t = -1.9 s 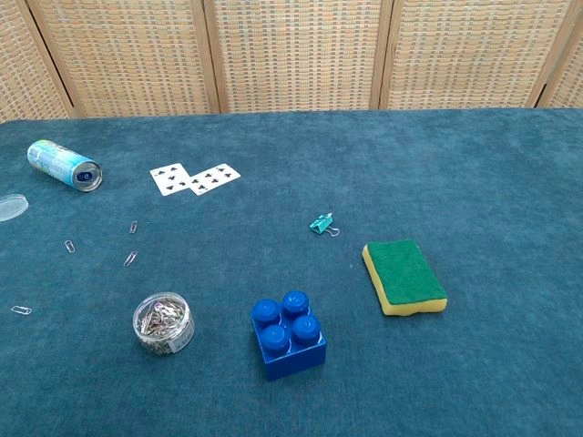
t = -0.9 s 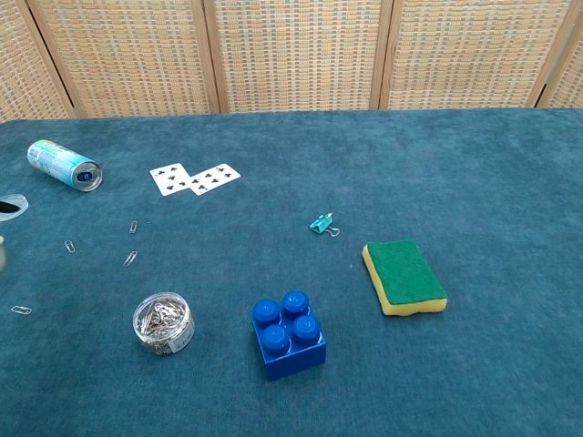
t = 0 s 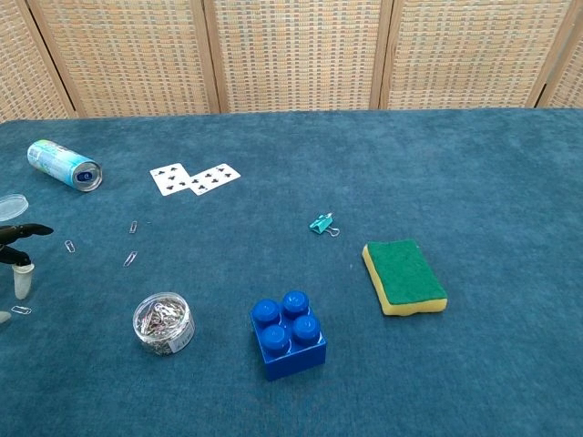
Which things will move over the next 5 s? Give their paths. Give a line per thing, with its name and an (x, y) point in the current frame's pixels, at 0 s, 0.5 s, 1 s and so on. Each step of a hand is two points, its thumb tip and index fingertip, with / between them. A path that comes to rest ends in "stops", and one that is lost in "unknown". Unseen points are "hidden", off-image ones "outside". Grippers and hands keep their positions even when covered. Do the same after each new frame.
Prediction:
silver paper clip: (21, 310) (21, 310) (21, 313) (22, 315) (22, 309) (28, 281) (107, 287) (148, 300) (157, 314) stops
five-fingered robot hand: (9, 315)/(21, 297) (9, 308)/(17, 299) (14, 314)/(20, 307) (18, 317)/(21, 312) (17, 311)/(18, 306) (23, 282)/(23, 278) (102, 287)/(103, 282) (142, 300)/(144, 295) (138, 322)/(176, 273) (77, 250)/(89, 224) (48, 243)/(56, 225)

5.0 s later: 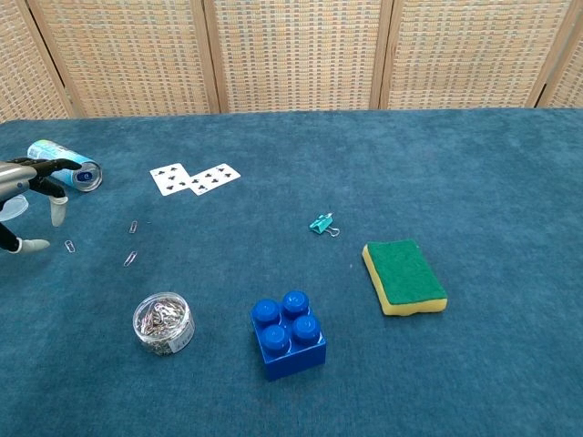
silver paper clip: (69, 246) (69, 246) (69, 246) (69, 246) (70, 245) (70, 241) (86, 224) (117, 283) (144, 301) (154, 310) (158, 316)
five-fingered robot hand: (48, 243)/(56, 225) (57, 250)/(67, 236) (62, 247)/(69, 236) (67, 249)/(74, 241) (71, 248)/(74, 244) (72, 243)/(74, 240) (90, 227)/(91, 223) (120, 286)/(122, 283) (146, 304)/(149, 301) (144, 285)/(164, 272) (114, 236)/(145, 240)

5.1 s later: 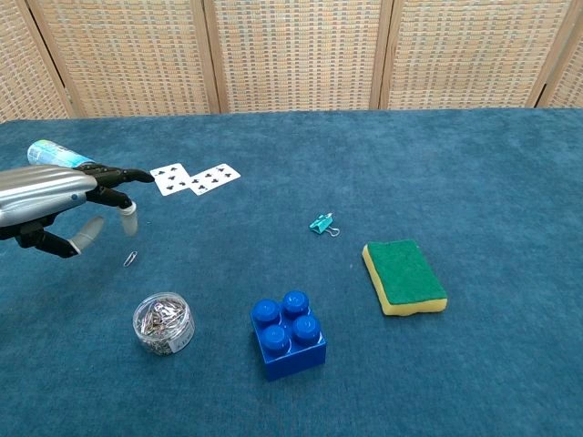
silver paper clip: (130, 259) (130, 259) (130, 259) (127, 260) (118, 263) stops
five-fingered robot hand: (101, 218)/(131, 235) (114, 225)/(138, 239) (120, 234)/(143, 251) (110, 238)/(131, 256) (96, 239)/(116, 259) (93, 243)/(106, 242) (102, 262)/(116, 248) (109, 264)/(120, 252) (112, 265)/(120, 254) (113, 267)/(120, 259) (116, 267)/(120, 262)

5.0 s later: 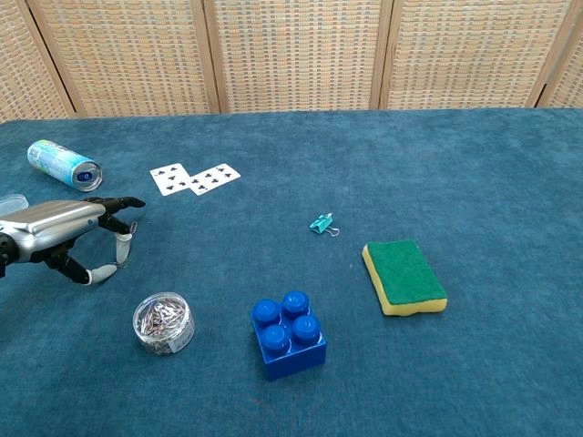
silver paper clip: (118, 264) (119, 263) (118, 261) (118, 249) (128, 248) (131, 296) (151, 307) (155, 315) stops
five-fingered robot hand: (116, 267)/(120, 262) (116, 263)/(120, 263) (115, 259)/(119, 261) (116, 245)/(120, 249) (126, 242)/(132, 248) (128, 289)/(136, 294) (147, 299)/(155, 303) (150, 307)/(159, 302) (143, 292)/(160, 277) outside outside

